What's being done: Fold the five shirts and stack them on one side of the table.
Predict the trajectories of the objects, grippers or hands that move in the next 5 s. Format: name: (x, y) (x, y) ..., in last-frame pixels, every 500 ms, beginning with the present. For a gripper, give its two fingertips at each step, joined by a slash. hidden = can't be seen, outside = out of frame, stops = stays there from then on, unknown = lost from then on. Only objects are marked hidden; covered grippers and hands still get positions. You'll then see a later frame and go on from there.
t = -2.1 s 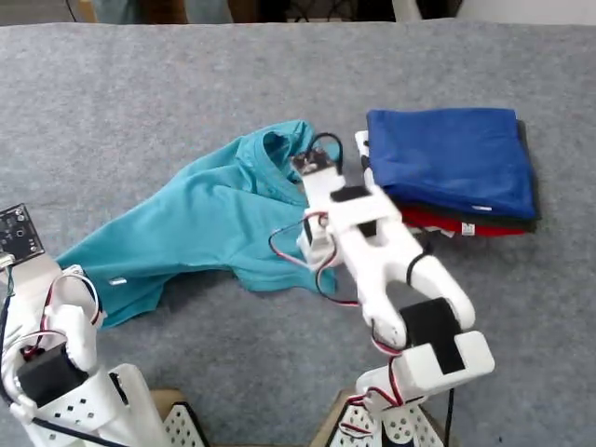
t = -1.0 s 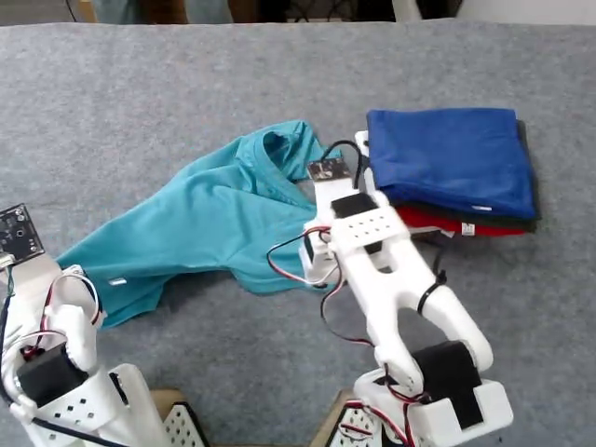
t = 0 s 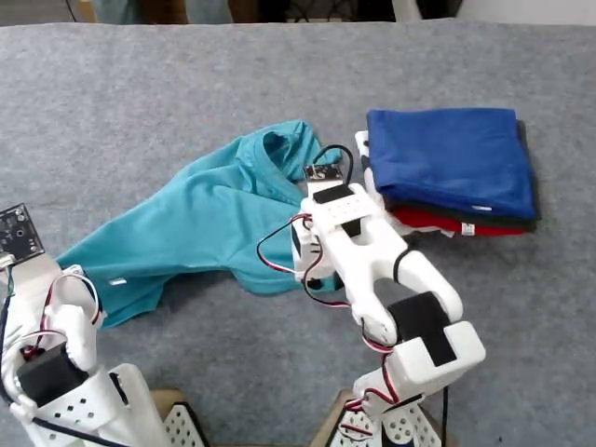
left gripper: (54, 266)/(60, 268) (54, 266)/(60, 268) (54, 266)/(60, 268) (54, 266)/(60, 268) (54, 266)/(60, 268) (54, 264)/(60, 266) (85, 277)/(91, 277) (91, 251)/(97, 251) (84, 225)/(96, 222) (58, 198)/(84, 189) (46, 198)/(79, 186)
right gripper: (310, 285)/(337, 281) (304, 283)/(331, 279) (308, 283)/(327, 280) (316, 284)/(326, 282) (320, 291)/(327, 290) (353, 275)/(359, 273) (350, 269)/(357, 267) (338, 258)/(344, 256) (331, 251)/(337, 248) stops

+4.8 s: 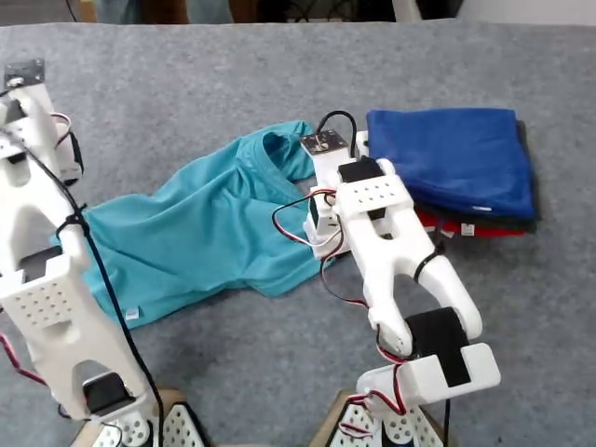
teal T-shirt: (199, 228) (199, 229) (199, 229) (198, 230) (197, 229) (188, 217) (166, 168) (144, 119) (132, 95) (160, 162) (165, 176)
left gripper: (43, 183)/(77, 170) (51, 222)/(83, 211) (59, 262)/(88, 253) (67, 293)/(90, 287) (68, 278)/(74, 276) (36, 229)/(43, 227) outside outside outside (29, 194)/(36, 193) (73, 247)/(80, 246)
right gripper: (331, 250)/(337, 247) (331, 250)/(337, 247) (331, 250)/(337, 247) (331, 250)/(337, 247) (330, 250)/(337, 248) (326, 234)/(332, 231) (307, 153)/(314, 151) (287, 73)/(295, 71) (274, 23)/(282, 21) (280, 87)/(288, 85) (281, 120)/(288, 117)

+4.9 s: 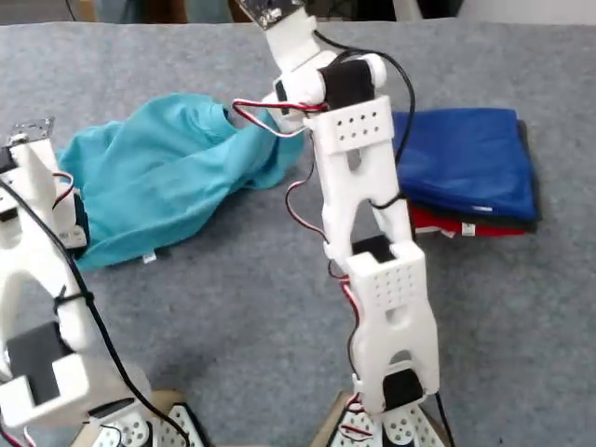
teal T-shirt: (165, 174) (164, 182) (164, 189) (164, 192) (164, 193) (164, 193) (164, 193) (165, 194) (165, 186) (165, 147) (192, 155)
left gripper: (71, 246)/(78, 245) (80, 252)/(87, 251) (89, 258)/(96, 257) (82, 269)/(107, 265) (71, 286)/(106, 277) (81, 302)/(112, 294) (102, 316)/(130, 312) (109, 315)/(120, 313) (96, 278)/(103, 276) (37, 203)/(45, 200) outside
right gripper: (280, 116)/(287, 114) (284, 133)/(291, 131) (288, 151)/(295, 148) (290, 157)/(296, 155) (290, 157)/(296, 155) (290, 157)/(296, 155) (290, 157)/(296, 155) (290, 157)/(296, 155) (291, 152)/(297, 150) (325, 72)/(334, 68) outside

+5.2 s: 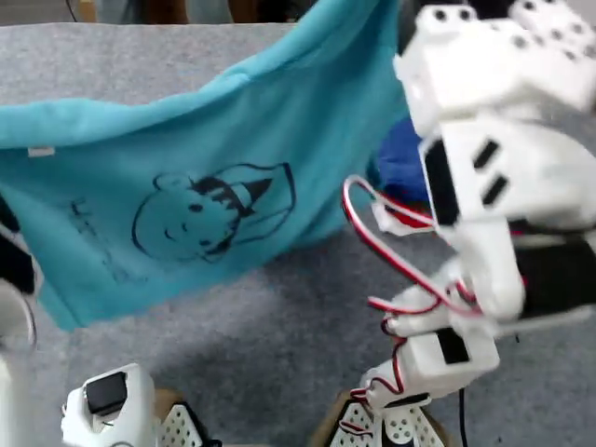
teal T-shirt: (210, 176) (223, 186) (236, 204) (228, 237) (199, 176) (188, 149) (199, 183) (198, 203) (197, 204) (195, 208) (195, 209)
left gripper: outside outside outside outside (2, 96)/(9, 95) (21, 59)/(29, 57) (58, 133)/(65, 131) (55, 212)/(62, 210) (61, 250)/(69, 249) (52, 249)/(60, 248) (49, 262)/(57, 261)
right gripper: outside outside outside outside (267, 5)/(277, 2) (262, 8)/(270, 5) (281, 71)/(289, 68) (283, 132)/(291, 129) (294, 215)/(301, 211) (302, 240)/(309, 236) (310, 252)/(318, 248)

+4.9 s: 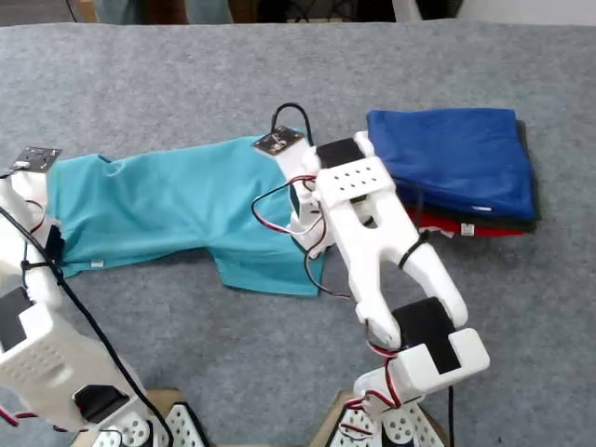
left gripper: (49, 262)/(57, 261) (48, 264)/(58, 263) (34, 229)/(52, 222) (39, 193)/(67, 184) (46, 190)/(73, 182) (38, 170)/(66, 161) (23, 172)/(51, 164) (18, 207)/(47, 202) (26, 240)/(56, 240) (36, 257)/(64, 259) (39, 261)/(67, 263)
right gripper: (309, 250)/(316, 247) (313, 260)/(327, 252) (303, 217)/(324, 209) (292, 174)/(320, 166) (294, 159)/(320, 154) (299, 147)/(324, 143) (310, 120)/(337, 115) (291, 178)/(313, 163) (256, 260)/(268, 237) (241, 283)/(251, 259) (241, 275)/(253, 252)

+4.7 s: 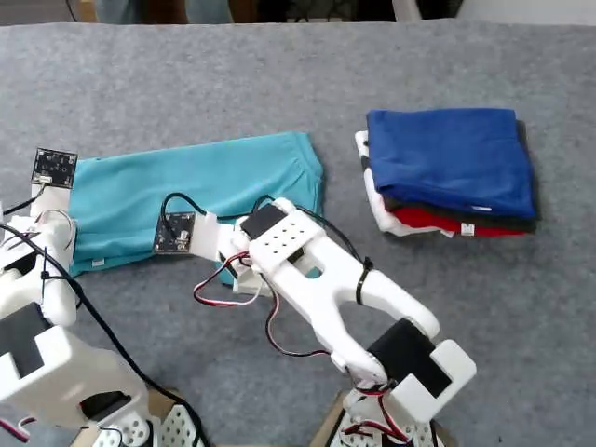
left gripper: (39, 261)/(67, 263) (39, 261)/(67, 263) (39, 261)/(67, 263) (39, 261)/(67, 263) (39, 261)/(67, 263) (39, 261)/(67, 263) (39, 261)/(67, 263) (39, 261)/(67, 263) (31, 245)/(61, 246) (54, 194)/(85, 194) (57, 189)/(86, 189)
right gripper: (239, 283)/(250, 260) (243, 269)/(254, 247) (246, 256)/(258, 234) (246, 245)/(258, 223) (239, 260)/(249, 242) (246, 257)/(253, 244) (255, 256)/(261, 250) (248, 286)/(260, 280) (259, 202)/(277, 186) (292, 170)/(315, 159) (297, 167)/(319, 158)

